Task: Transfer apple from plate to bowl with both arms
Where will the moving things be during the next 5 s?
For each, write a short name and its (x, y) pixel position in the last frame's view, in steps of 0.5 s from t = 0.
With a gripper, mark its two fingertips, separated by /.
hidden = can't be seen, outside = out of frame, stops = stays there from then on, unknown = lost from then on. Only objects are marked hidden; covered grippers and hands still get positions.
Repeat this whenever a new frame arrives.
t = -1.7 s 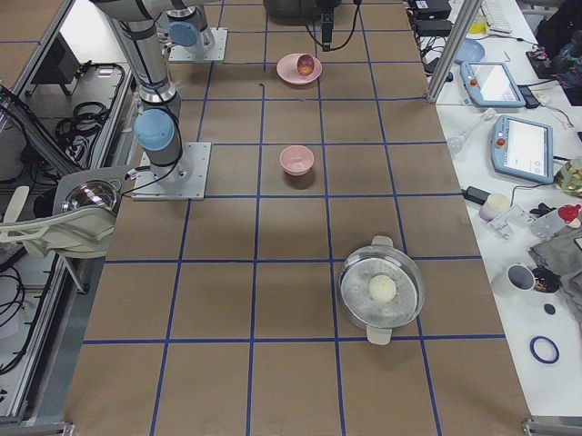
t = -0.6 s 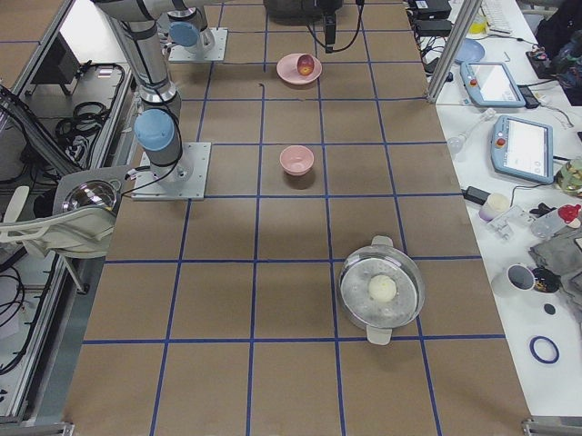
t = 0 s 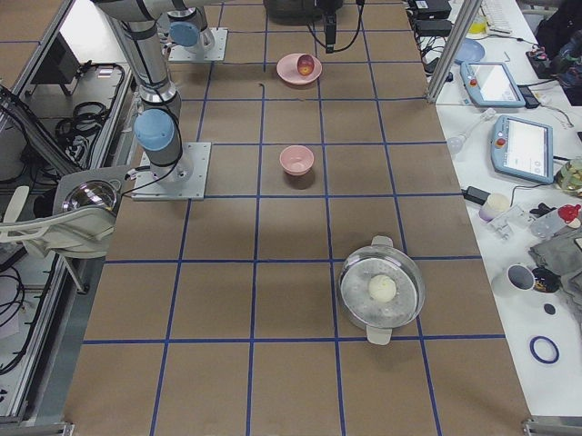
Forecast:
red apple: (306, 64) (306, 64) (306, 64) (306, 64) (306, 64) hidden hidden hidden hidden (314, 54) (316, 47)
small pink bowl: (296, 160) (296, 160) (296, 160) (296, 160) (296, 160) (296, 160) (296, 160) (296, 160) (296, 159) (296, 159) (302, 144)
robot's left gripper: outside outside outside outside outside/(316, 1) (308, 23)/(313, 34) (302, 45)/(306, 56) (301, 56)/(304, 68) (301, 59)/(303, 69) (308, 51)/(310, 61) (312, 42)/(313, 51)
robot's right gripper: (327, 34)/(329, 52) (327, 34)/(329, 52) (327, 34)/(329, 52) (327, 34)/(329, 52) (328, 37)/(329, 55) (331, 73)/(334, 93) (321, 126)/(323, 147) (301, 152)/(303, 172) (295, 163)/(297, 178) (296, 171)/(296, 173) (303, 158)/(303, 159)

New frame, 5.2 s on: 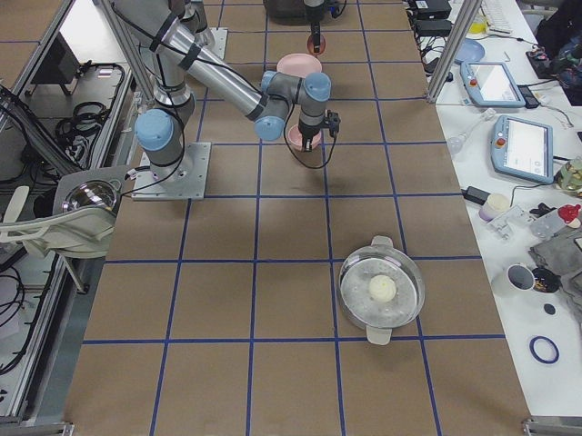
red apple: (316, 44) hidden hidden hidden (311, 65) (306, 83) (302, 101) (301, 108) stops
small pink bowl: (305, 137) (304, 128) (303, 118) (302, 111) stops
robot's left gripper: (312, 41)/(314, 50) (311, 41)/(313, 50) (311, 43)/(314, 52) (311, 46)/(315, 54) (308, 64)/(313, 71) (299, 87)/(305, 96) (296, 98)/(301, 107) (298, 99)/(303, 109) (300, 92)/(306, 104) (302, 86)/(307, 100) (307, 70)/(311, 83)
robot's right gripper: (304, 147)/(304, 148) (301, 120)/(301, 121) (299, 118)/(299, 121) (310, 97)/(310, 113) (320, 47)/(321, 64) (321, 40)/(321, 57) stops

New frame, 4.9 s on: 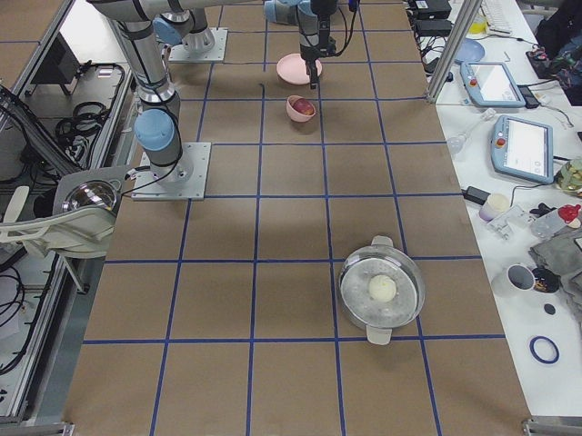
robot's left gripper: (307, 72)/(311, 85) (306, 58)/(310, 72) (309, 17)/(312, 30) outside outside stops

